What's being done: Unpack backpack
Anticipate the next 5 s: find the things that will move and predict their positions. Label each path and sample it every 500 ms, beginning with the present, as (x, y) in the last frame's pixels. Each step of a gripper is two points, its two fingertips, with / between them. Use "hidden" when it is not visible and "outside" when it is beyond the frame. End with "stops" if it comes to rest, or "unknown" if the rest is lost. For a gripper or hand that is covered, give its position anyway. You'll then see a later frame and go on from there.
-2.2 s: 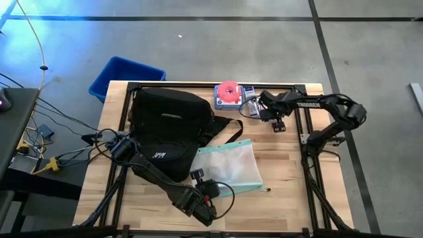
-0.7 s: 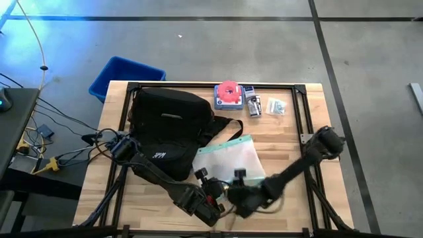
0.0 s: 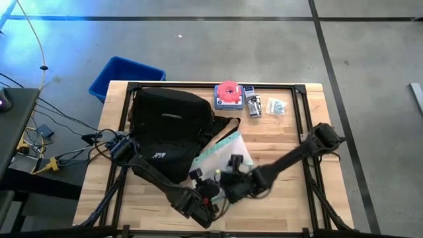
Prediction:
robot's right gripper: (222, 179)/(224, 166) (237, 203)/(235, 193) (215, 176)/(216, 172) (220, 195)/(219, 191) (214, 180)/(215, 176) (227, 205)/(226, 200) (252, 125)/(256, 121) (245, 111)/(257, 103) (247, 115)/(259, 107) (254, 115)/(261, 110) (265, 116)/(267, 114)

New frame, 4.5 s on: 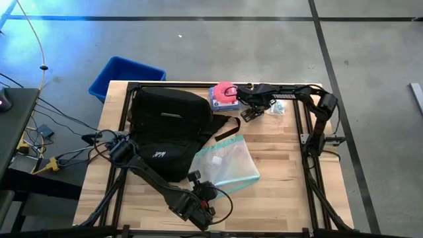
narrow blue and white blister pack: hidden hidden (255, 104) (257, 106) (257, 106) (257, 112) (255, 140) (246, 194) (236, 198) (227, 185) (223, 180)
robot's left gripper: (211, 187)/(211, 187) (211, 187)/(211, 187) (211, 188)/(211, 188) (211, 189)/(211, 189) (211, 189)/(211, 189) (211, 189)/(211, 189) (211, 187)/(211, 187) (214, 182)/(214, 182) (220, 183)/(220, 183) stops
robot's right gripper: (254, 115)/(261, 110) (265, 116)/(267, 114) (263, 114)/(269, 107) (260, 116)/(269, 106) (260, 118)/(266, 109) (265, 117)/(269, 110) (263, 158)/(265, 148) (256, 220)/(254, 209) (248, 197)/(248, 187) (236, 182)/(236, 172) (238, 181)/(239, 170)

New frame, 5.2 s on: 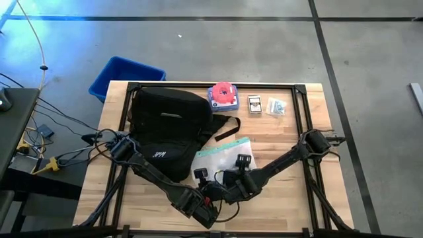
translucent zipper pouch with teal trim: (225, 167) (225, 167) (226, 167) (226, 167) (227, 168) (227, 168) (229, 166) (230, 164) (231, 162) (226, 164) (227, 163)
narrow blue and white blister pack: (223, 178) (227, 180) (235, 186) (237, 187) (237, 188) (237, 192) (236, 195) (236, 197) (236, 200) (241, 203) (242, 202)
small clear bag of clips: (276, 106) (276, 106) (276, 106) (276, 106) (276, 106) (276, 106) (263, 133) (249, 160) (235, 187) (223, 169) hidden
robot's right gripper: (235, 176)/(237, 164) (235, 178)/(236, 166) (244, 203)/(243, 190) (252, 165)/(257, 152) (267, 119)/(276, 111) (271, 107)/(281, 103) (280, 112)/(280, 111) (259, 157)/(259, 157) (241, 197)/(241, 197) (230, 167)/(231, 163) (240, 195)/(237, 182)

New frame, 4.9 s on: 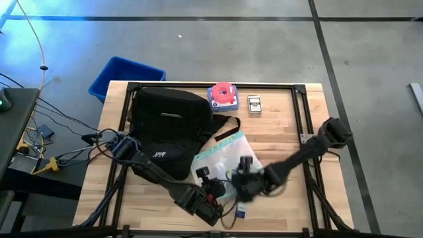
narrow blue and white blister pack: (242, 203) (242, 198) (236, 187) (229, 174) (230, 175) (228, 175) (224, 172) hidden hidden hidden hidden
robot's left gripper: (221, 183)/(221, 183) (221, 182)/(221, 182) (221, 183)/(221, 183) (220, 183)/(220, 183) (219, 182)/(219, 182) (219, 182)/(219, 182) (218, 180)/(218, 180) (217, 180)/(217, 180) (215, 180)/(215, 180) (212, 177)/(212, 177) (213, 177)/(213, 177)
robot's right gripper: (234, 184)/(234, 171) outside/(243, 229) (235, 206)/(234, 199) (227, 185)/(227, 180) (239, 183)/(241, 178) (223, 180)/(224, 175) (225, 181)/(226, 176) (221, 178)/(223, 172) (233, 194)/(232, 188) (256, 112)/(260, 107) (250, 104)/(263, 98)

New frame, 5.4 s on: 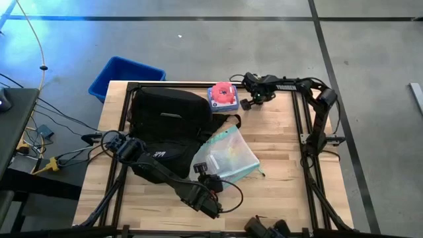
translucent zipper pouch with teal trim: (224, 157) (224, 157) (224, 157) (224, 156) (221, 156) (222, 157) (224, 159) (224, 161) (225, 161) (230, 163) (234, 166)
small box with white label: hidden hidden (248, 162) (236, 179) hidden hidden (227, 180) (227, 180) (226, 177) (224, 167) (225, 172)
robot's left gripper: (213, 177)/(213, 177) (213, 176)/(213, 176) (214, 174)/(214, 174) (215, 174)/(215, 174) (214, 174)/(214, 174) (214, 175)/(214, 175) (212, 177)/(212, 177) (212, 177)/(212, 177) (213, 175)/(213, 175) (217, 156)/(217, 157) (208, 156)/(207, 161)
robot's right gripper: (248, 109)/(261, 104) (260, 110)/(261, 109) (255, 149)/(256, 148) (244, 177)/(244, 176) (227, 157)/(227, 154) (229, 163)/(226, 154) (237, 181)/(233, 172) (266, 166)/(260, 159) (254, 168)/(250, 162) (255, 180)/(255, 180) (247, 190)/(247, 190)

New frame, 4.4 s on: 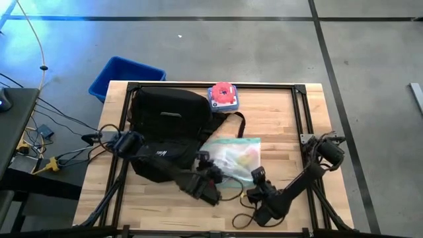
translucent zipper pouch with teal trim: (229, 162) (233, 166) (234, 169) (231, 174) (230, 176) (229, 177) (229, 177) (232, 177) (236, 178) (239, 179) (240, 182)
narrow blue and white blister pack: hidden hidden (222, 176) (217, 181) (215, 183) (215, 185) hidden hidden hidden hidden hidden
small box with white label: (223, 167) (225, 171) (223, 175) (217, 178) (216, 181) (214, 183) (213, 185) (217, 182) (222, 180) (226, 184) (227, 188)
robot's left gripper: (213, 160)/(213, 160) (213, 151)/(212, 156) (219, 199)/(219, 206) (232, 201)/(232, 207) (236, 197)/(237, 202) (231, 203)/(231, 203) (224, 203)/(224, 203) (196, 189)/(196, 189) (174, 189)/(174, 189) (183, 200)/(184, 203) (178, 198)/(177, 205)
robot's right gripper: (254, 176)/(253, 175) (249, 191)/(249, 190) (242, 193)/(242, 193) (234, 197)/(234, 197) (235, 198)/(235, 198) (237, 201)/(238, 199) (240, 199)/(240, 199) (250, 201)/(250, 201) (271, 195)/(271, 195) (267, 196)/(267, 195) (265, 210)/(268, 198)

